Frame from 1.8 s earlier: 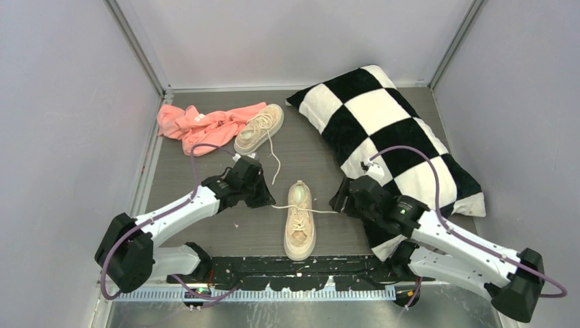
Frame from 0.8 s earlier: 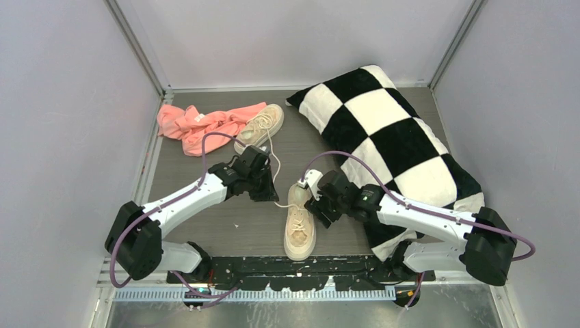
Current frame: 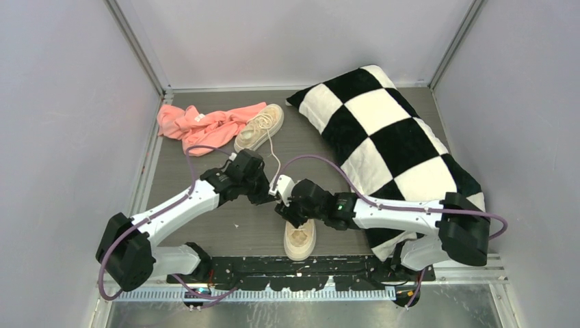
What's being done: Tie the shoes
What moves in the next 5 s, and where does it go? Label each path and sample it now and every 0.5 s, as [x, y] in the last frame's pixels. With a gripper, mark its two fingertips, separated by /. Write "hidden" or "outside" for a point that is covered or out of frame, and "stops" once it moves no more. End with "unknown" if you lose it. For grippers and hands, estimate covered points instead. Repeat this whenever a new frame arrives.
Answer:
robot's left gripper: [278, 198]/[278, 197] [277, 198]/[278, 197] [259, 191]/[271, 187] [280, 189]/[287, 192] [288, 195]/[292, 196] [290, 199]/[290, 199] [290, 199]/[291, 199] [292, 199]/[293, 199] [286, 194]/[289, 195] [279, 195]/[292, 199] [290, 197]/[293, 198]
robot's right gripper: [284, 216]/[290, 204] [279, 204]/[279, 203] [293, 200]/[293, 199] [297, 199]/[297, 199] [298, 200]/[298, 200] [296, 203]/[305, 197] [291, 191]/[307, 187] [289, 191]/[303, 190] [296, 190]/[296, 190] [302, 186]/[305, 186] [316, 181]/[323, 182]

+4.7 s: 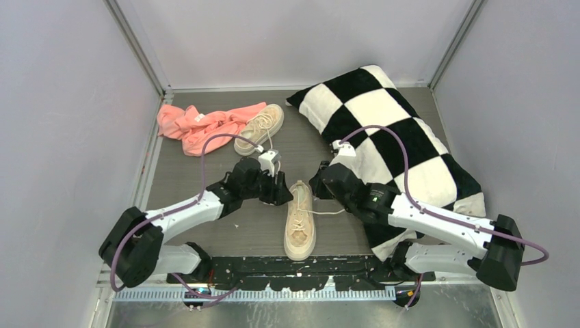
robot's left gripper: [283, 193]/[293, 197] [292, 196]/[293, 196] [290, 196]/[292, 196] [293, 196]/[294, 196] [297, 196]/[297, 196] [299, 197]/[300, 198] [300, 199]/[300, 199] [300, 199]/[300, 200] [293, 196]/[298, 198] [294, 198]/[296, 199] [296, 201]/[299, 202]
robot's right gripper: [311, 181]/[316, 181] [310, 184]/[321, 185] [291, 191]/[305, 190] [294, 189]/[308, 188] [292, 192]/[306, 191] [298, 181]/[310, 183] [293, 188]/[305, 189] [299, 189]/[299, 189] stops

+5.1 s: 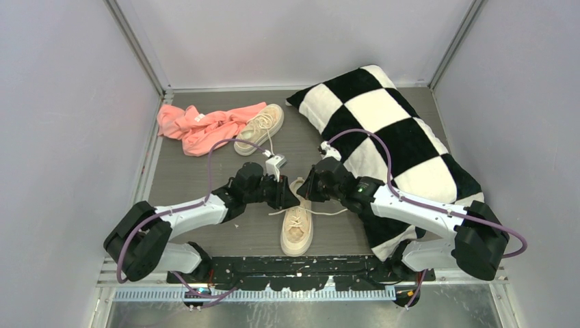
robot's right gripper: [299, 192]/[300, 192] [300, 193]/[300, 193] [300, 193]/[300, 193] [300, 193]/[300, 193] [309, 187]/[324, 189] [344, 200]/[361, 203] [345, 198]/[360, 203] [337, 208]/[352, 215] [345, 204]/[346, 205] [333, 192]/[333, 192] [317, 190]/[317, 190]

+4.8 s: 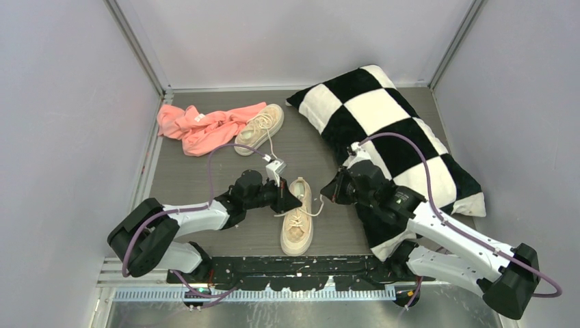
robot's right gripper: [323, 191]/[323, 191] [297, 190]/[297, 190] [291, 184]/[291, 184] [301, 185]/[302, 185] [313, 194]/[313, 194] [308, 196]/[308, 196] [303, 202]/[303, 202] stops

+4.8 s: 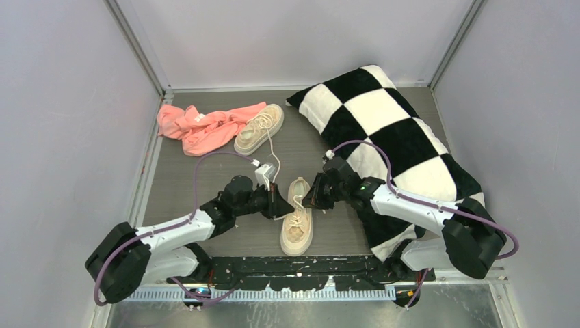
robot's right gripper: [301, 205]/[301, 205] [301, 205]/[301, 205] [301, 205]/[301, 205] [301, 206]/[301, 206] [300, 206]/[300, 206] [300, 206]/[300, 206] [301, 202]/[308, 204] [303, 188]/[315, 191] [291, 191]/[305, 193] [289, 192]/[298, 193] [295, 190]/[295, 190]

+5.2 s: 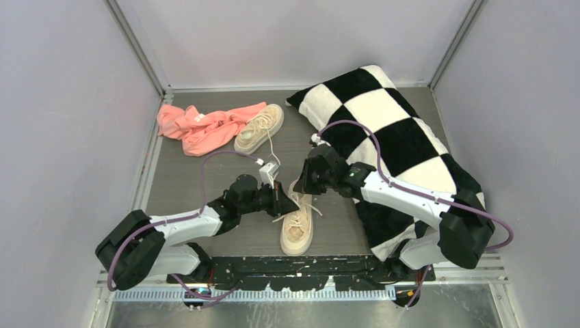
robot's left gripper: [298, 206]/[299, 206] [292, 209]/[292, 209] [283, 215]/[284, 215] [282, 215]/[282, 215] [280, 218]/[281, 218] [280, 217]/[281, 217] [279, 219]/[280, 219] [276, 214]/[277, 214] [279, 218]/[280, 218] stops
robot's right gripper: [296, 190]/[296, 190] [304, 195]/[305, 195] [309, 200]/[310, 200] [314, 194]/[314, 194] [318, 199]/[318, 199] [318, 196]/[318, 196] [320, 200]/[321, 200] [321, 198]/[321, 198] [318, 197]/[330, 198] [310, 189]/[322, 193] [304, 198]/[311, 202]

